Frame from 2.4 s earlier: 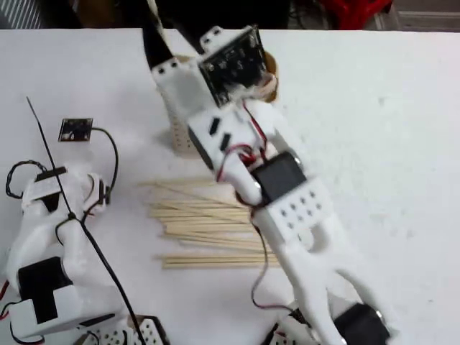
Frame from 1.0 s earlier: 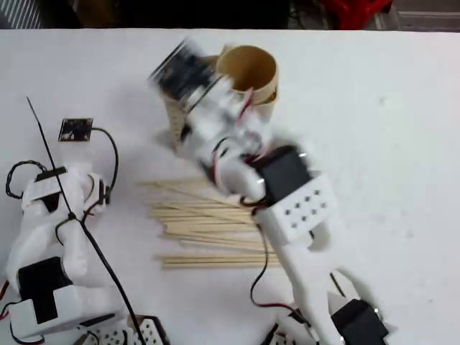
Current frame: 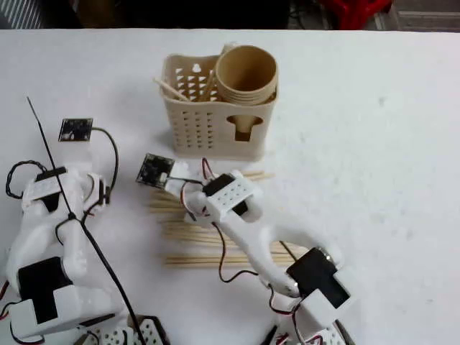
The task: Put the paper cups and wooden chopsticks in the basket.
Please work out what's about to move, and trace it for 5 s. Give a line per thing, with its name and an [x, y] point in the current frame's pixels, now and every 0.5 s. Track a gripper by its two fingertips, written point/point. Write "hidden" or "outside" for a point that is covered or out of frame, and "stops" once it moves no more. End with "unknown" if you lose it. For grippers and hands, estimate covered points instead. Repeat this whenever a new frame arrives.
wooden chopstick: [217, 206] [217, 210] [218, 213] [218, 214] [218, 214] [218, 214] [218, 214] [218, 214] [218, 217] stops
wooden chopstick: [224, 218] [224, 220] [224, 222] [224, 223] [224, 223] [224, 223] [224, 223] [224, 223] [224, 223] [224, 224] [224, 232]
right gripper: [201, 218]/[210, 203] [202, 220]/[209, 206] [206, 225]/[212, 213] [208, 230]/[214, 218] [208, 233]/[213, 219] [207, 231]/[213, 217] [206, 229]/[213, 214] [205, 226]/[212, 211] [205, 226]/[212, 212] [205, 224]/[210, 214] [206, 222]/[209, 215]

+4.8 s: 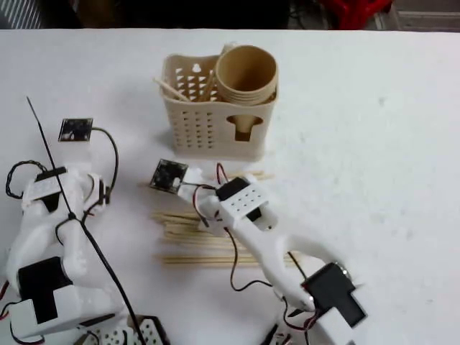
wooden chopstick: [218, 220] [218, 218] [217, 205] [199, 145] [177, 73] [164, 34] [168, 47] [179, 74] [184, 85] stops
wooden chopstick: [224, 226] [223, 240] [226, 242] [227, 242] [227, 242] [227, 242] [227, 242] [227, 242] [227, 242] [227, 241] [227, 225]
right gripper: [206, 223]/[209, 216] [207, 220]/[210, 214] [203, 203]/[208, 198] [184, 134]/[190, 130] [160, 51]/[168, 49] [145, 6]/[157, 4] [147, 20]/[165, 17] [161, 40]/[184, 34] [187, 125]/[204, 115] [202, 220]/[210, 203] [201, 235]/[206, 221]

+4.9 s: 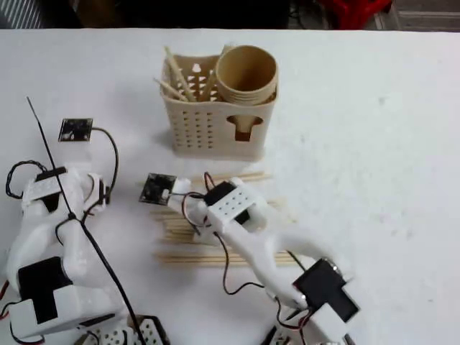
wooden chopstick: [220, 220] [218, 211] [211, 171] [203, 131] [187, 78] [168, 37] [180, 46] [182, 81] [180, 85] stops
wooden chopstick: [227, 229] [229, 214] [236, 206] [244, 199] [248, 194] [248, 194] [248, 194] [248, 194] [248, 194] [248, 196] [247, 200]
right gripper: [201, 236]/[207, 220] [198, 212]/[202, 205] [191, 164]/[197, 158] [183, 116]/[191, 111] [167, 58]/[178, 53] [145, 13]/[156, 9] [161, 18]/[175, 13] [170, 50]/[192, 44] [181, 138]/[193, 126] [203, 180]/[211, 165] [216, 210]/[221, 193]

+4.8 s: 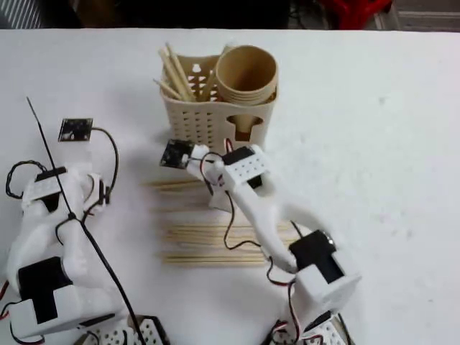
wooden chopstick: [248, 197] [246, 204] [245, 202] [243, 200] [243, 202] [246, 207] [246, 208] [248, 208] stops
wooden chopstick: [202, 179] [202, 179] [202, 179] [202, 179] [201, 185] [199, 196] [198, 197] [198, 190] [192, 164] [187, 100] [181, 43]
wooden chopstick: [213, 183] [213, 183] [213, 183] [213, 183] [212, 190] [211, 202] [210, 203] [208, 196] [202, 170] [193, 108] [184, 53]
wooden chopstick: [217, 208] [217, 215] [217, 219] stops
right gripper: [216, 206]/[221, 188] [216, 217]/[220, 200] [220, 208]/[225, 193] [224, 200]/[231, 186] [226, 204]/[233, 190] [226, 217]/[230, 202] [212, 213]/[216, 197] [202, 201]/[206, 190] [197, 171]/[201, 165] [183, 94]/[190, 90] [167, 24]/[178, 21]

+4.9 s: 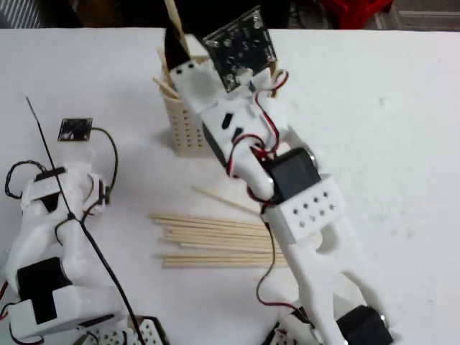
wooden chopstick: [250, 208] [250, 208] [250, 208] [250, 208] [250, 208] [250, 209] [249, 211] [234, 183] [215, 150] [196, 116] [181, 90]
wooden chopstick: [184, 43] [169, 43] [171, 46] [178, 80] stops
wooden chopstick: [187, 53] [172, 53] [175, 56] hidden [180, 88] stops
right gripper: [171, 24]/[181, 22] [153, 20]/[164, 17] [152, 20]/[177, 17] [170, 72]/[191, 64] [200, 190]/[207, 175] [216, 226]/[217, 210] [217, 207]/[218, 201] [208, 170]/[213, 164] [197, 130]/[207, 124] [186, 91]/[200, 84] [181, 100]/[196, 90]

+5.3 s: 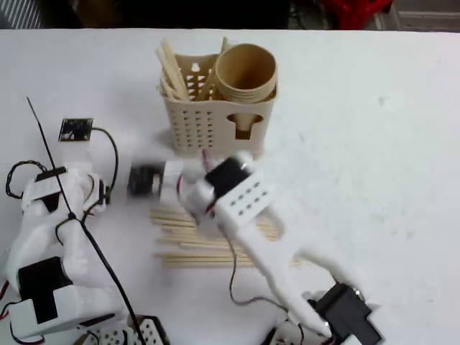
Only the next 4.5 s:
wooden chopstick: [217, 219] [217, 219] [221, 213] [226, 194] [230, 176] [229, 173] [226, 181] [218, 177] [193, 126] [168, 75]
wooden chopstick: [229, 229] [229, 229] [229, 218] [229, 211] [230, 203] stops
wooden chopstick: [231, 240] [233, 236] [230, 223] [229, 218] [229, 213] stops
wooden chopstick: [223, 257] [223, 257] [224, 227] [225, 220] [225, 213] [226, 214] [227, 221] [227, 227] stops
wooden chopstick: [230, 265] [230, 262] [231, 231] [237, 232] [242, 233] [244, 235] [243, 238] stops
right gripper: [195, 224]/[198, 206] [208, 272]/[203, 252] [207, 234]/[206, 218] [209, 220]/[210, 205] [212, 205]/[213, 191] [212, 196]/[214, 184] [211, 190]/[213, 181] [204, 173]/[207, 167] [173, 110]/[180, 105] [143, 47]/[153, 43]

